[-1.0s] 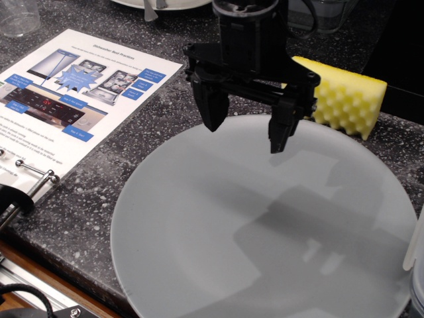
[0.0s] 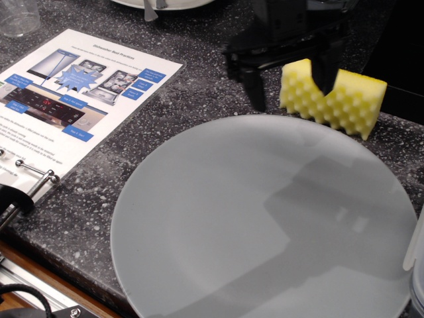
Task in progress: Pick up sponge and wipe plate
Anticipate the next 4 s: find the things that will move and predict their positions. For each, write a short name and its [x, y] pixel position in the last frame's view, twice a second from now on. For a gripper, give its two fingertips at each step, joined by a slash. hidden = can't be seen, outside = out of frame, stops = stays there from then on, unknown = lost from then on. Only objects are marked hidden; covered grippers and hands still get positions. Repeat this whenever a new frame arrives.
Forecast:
yellow sponge: [333, 97] [333, 97] [333, 97] [333, 97] [333, 97] [332, 97] [330, 97] [303, 126] [289, 138]
black robot gripper: [260, 111]/[326, 95] [283, 95]/[328, 76] [305, 78]/[329, 56] [314, 90]/[335, 65] [323, 102]/[340, 74] [326, 104]/[342, 79] [329, 97]/[337, 81] [303, 127]/[314, 111] [286, 144]/[298, 128]

